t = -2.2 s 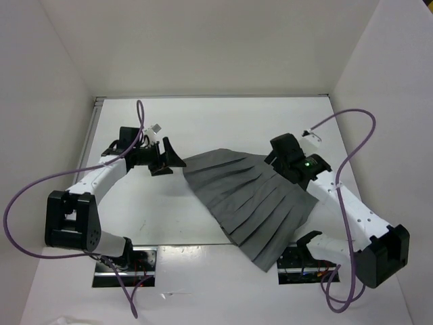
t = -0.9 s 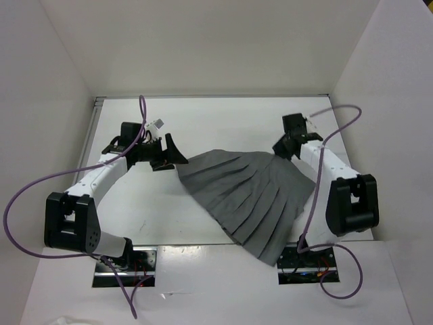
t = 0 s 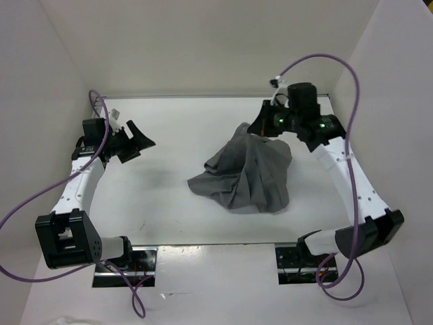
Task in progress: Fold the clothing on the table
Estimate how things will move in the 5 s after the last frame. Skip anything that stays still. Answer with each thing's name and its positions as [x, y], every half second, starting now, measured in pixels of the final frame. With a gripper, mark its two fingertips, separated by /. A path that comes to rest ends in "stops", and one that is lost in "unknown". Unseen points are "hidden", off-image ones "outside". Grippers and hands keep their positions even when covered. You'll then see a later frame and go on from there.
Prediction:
gray pleated skirt: [247, 173] [232, 197] [221, 212] [225, 194] [224, 194] [223, 194] [219, 170] [212, 114] [218, 116] [217, 124] [213, 146]
robot's left gripper: [140, 153]/[154, 143] [139, 150]/[153, 140] [140, 152]/[153, 142] [149, 158]/[160, 149] [179, 169]/[188, 161] [190, 165]/[191, 165] [181, 140]/[181, 140] [166, 78]/[166, 78] [163, 71]/[163, 71] [161, 87]/[161, 87] [152, 103]/[152, 103]
robot's right gripper: [248, 130]/[248, 130] [217, 185]/[217, 185] [232, 130]/[232, 130] [255, 140]/[255, 140] [253, 137]/[253, 137] [253, 139]/[253, 139] [264, 133]/[264, 133] [277, 91]/[277, 91] [280, 87]/[280, 87] [281, 96]/[281, 96] [301, 111]/[301, 111]

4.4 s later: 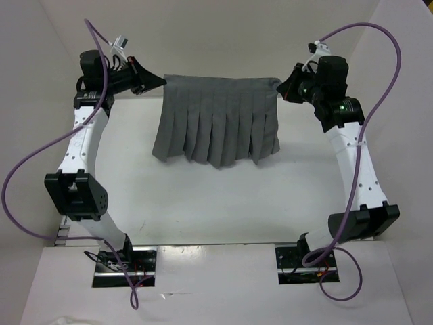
gray pleated skirt: [218, 118] [214, 141] [209, 163] [210, 166] [212, 164] [209, 165] [207, 166] [205, 178] [204, 192] [205, 193] [214, 173]
robot's left gripper: [165, 80]/[165, 80] [152, 104]/[152, 104] [165, 108]/[165, 108] [171, 107]/[171, 107] [170, 127]/[170, 127] [167, 123]/[167, 123] [166, 124]/[166, 124] [161, 155]/[161, 155] [143, 178]/[153, 171] [161, 164]/[161, 164] [175, 164]/[175, 164]
robot's right gripper: [279, 88]/[279, 88] [304, 111]/[304, 111] [264, 120]/[264, 120] [257, 119]/[257, 119] [263, 130]/[263, 130] [259, 140]/[259, 140] [257, 139]/[257, 139] [254, 182]/[254, 182] [249, 195]/[260, 198] [244, 193]/[250, 195] [250, 162]/[256, 165]

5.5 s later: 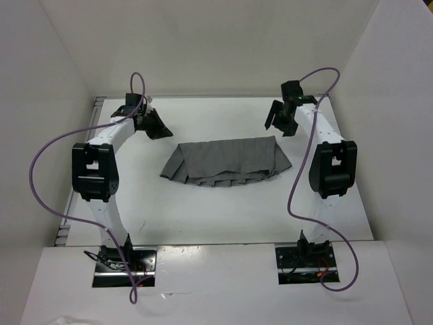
gray pleated skirt: [226, 161] [226, 161] [223, 162] [216, 163] [216, 163] [216, 162] [213, 162] [212, 162] [208, 161] [205, 162] [201, 163]
robot's left gripper: [172, 135]/[172, 135] [169, 131]/[169, 131] [179, 134]/[179, 134] [220, 143]/[220, 143] [223, 150]/[223, 150] [228, 156]/[228, 156] [235, 150]/[235, 150] [170, 136]/[170, 136] [174, 154]/[174, 154] [182, 157]/[182, 157] [179, 158]/[179, 158]
robot's right gripper: [268, 130]/[283, 136] [277, 146]/[291, 154] [266, 152]/[275, 158] [263, 162]/[263, 162] [263, 163]/[263, 163] [250, 143]/[250, 143] [235, 141]/[235, 141] [236, 137]/[236, 137] [218, 138]/[218, 138] [196, 146]/[196, 146] [180, 149]/[187, 150]

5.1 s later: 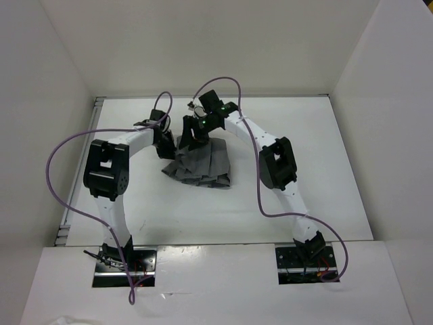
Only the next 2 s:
robot's left gripper: [175, 158]/[175, 158] [173, 121]/[173, 121] [182, 155]/[182, 155] [181, 169]/[181, 169] [161, 143]/[175, 139]
robot's right gripper: [179, 149]/[187, 150] [199, 124]/[202, 124] [217, 166]/[218, 166] [224, 176]/[226, 177] [240, 125]/[254, 130]

